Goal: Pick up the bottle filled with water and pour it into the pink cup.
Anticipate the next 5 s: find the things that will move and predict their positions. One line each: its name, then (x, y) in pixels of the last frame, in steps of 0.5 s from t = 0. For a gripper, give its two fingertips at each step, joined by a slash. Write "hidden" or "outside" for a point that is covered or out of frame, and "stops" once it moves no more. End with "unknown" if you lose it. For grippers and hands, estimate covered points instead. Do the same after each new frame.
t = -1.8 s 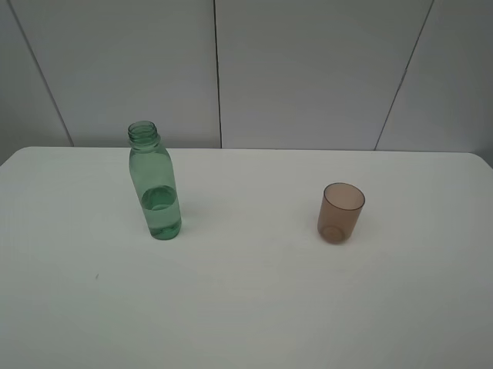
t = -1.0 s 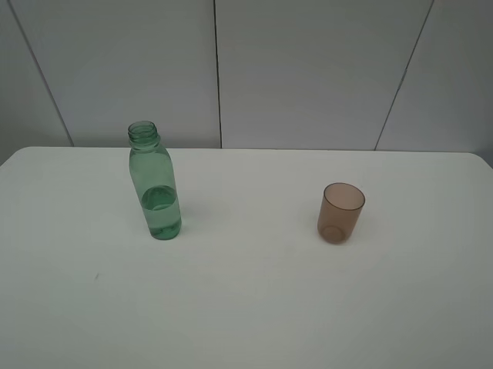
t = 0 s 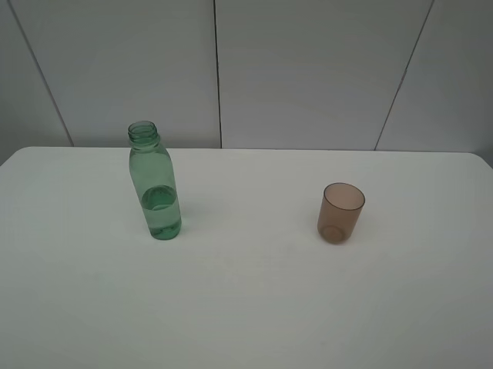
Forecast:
black robot gripper: outside outside (70, 196)/(18, 158) (111, 199)/(62, 168) (136, 202)/(88, 174) (157, 205)/(111, 180) (170, 203)/(126, 180) (174, 195)/(131, 176) (178, 189)/(137, 173) (178, 187)/(137, 174) (176, 184)/(135, 174)

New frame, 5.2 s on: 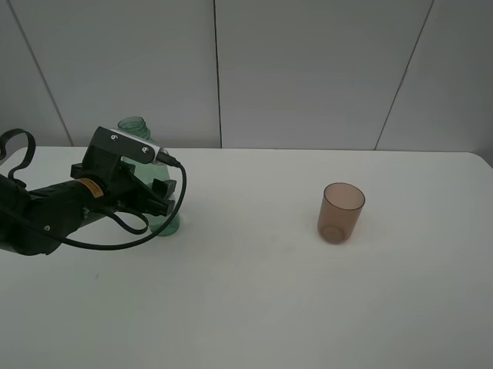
green translucent bottle: (150, 178) (155, 179) (156, 179) (156, 179) (156, 179) (155, 178) (156, 169) (166, 149) (182, 123) (203, 107) (226, 104)
black robot gripper: (175, 183)/(135, 175) (180, 184)/(139, 172) (180, 183)/(141, 171) (180, 183)/(141, 171) (180, 183)/(141, 171) (179, 181)/(139, 168) (181, 173)/(141, 159) (189, 157)/(150, 140) (202, 135)/(165, 114) (225, 119)/(187, 96) (249, 115)/(211, 91)

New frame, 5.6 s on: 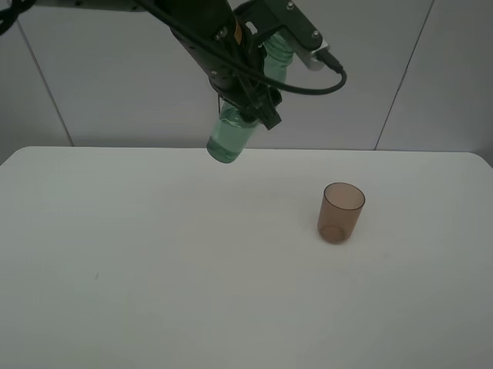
green translucent bottle: (252, 100) (265, 114) (277, 127) (282, 135) (284, 140) (285, 147) (286, 145) (287, 147) (287, 146) (287, 143) (287, 141)
black robot gripper: (277, 109)/(236, 85) (290, 124)/(252, 97) (301, 140)/(265, 109) (305, 151)/(273, 116) (306, 161)/(279, 120) (302, 170)/(283, 124) (301, 170)/(287, 122) (300, 173)/(292, 124) (298, 173)/(297, 121) (296, 173)/(302, 117) (293, 171)/(306, 115)

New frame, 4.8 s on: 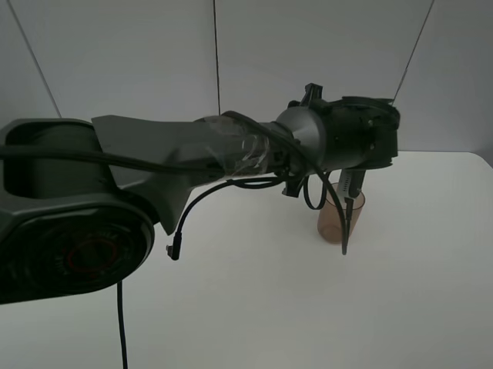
green translucent bottle: (287, 141) (287, 141) (288, 140) (289, 138) (289, 135) (289, 133) (289, 131) (291, 131) (292, 130) stops
black robot gripper: (294, 172)/(305, 115) (292, 171)/(307, 115) (291, 170)/(311, 115) (290, 168)/(314, 115) (288, 166)/(316, 114) (286, 164)/(317, 113) (285, 163)/(318, 113) (287, 163)/(321, 113) (288, 162)/(323, 113) (286, 160)/(323, 112) (285, 159)/(324, 111)

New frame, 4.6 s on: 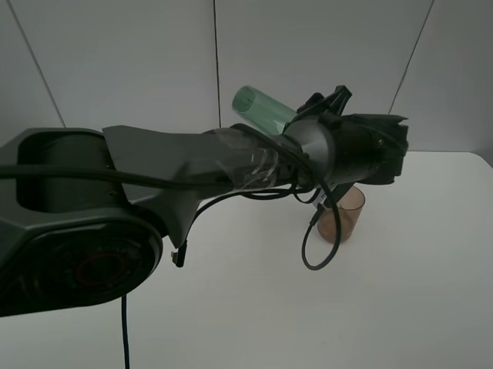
black robot gripper: (286, 160)/(324, 111) (285, 158)/(324, 110) (283, 156)/(324, 108) (283, 156)/(324, 108) (283, 156)/(324, 108) (286, 157)/(326, 110) (286, 156)/(327, 109) (285, 155)/(327, 108) (285, 154)/(327, 107) (286, 153)/(329, 106) (286, 152)/(331, 105)

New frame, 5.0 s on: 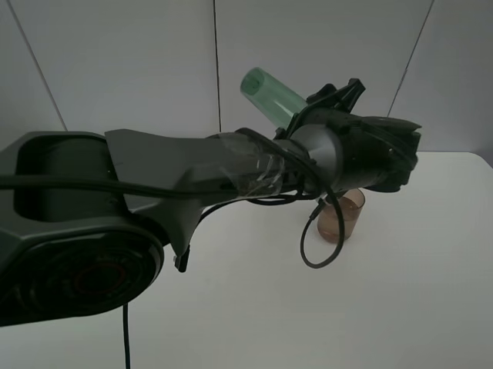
green translucent bottle: (296, 119) (295, 117) (295, 114) (295, 114) (295, 116) (295, 118) (295, 121) (276, 108) (244, 95) (219, 112) (197, 136)
black robot gripper: (287, 152)/(331, 105) (285, 150)/(332, 103) (284, 147)/(332, 101) (285, 147)/(333, 102) (286, 149)/(332, 103) (287, 151)/(331, 104) (298, 152)/(321, 98) (305, 128)/(275, 84) (281, 100)/(227, 69) (253, 112)/(201, 90) (226, 133)/(179, 117)

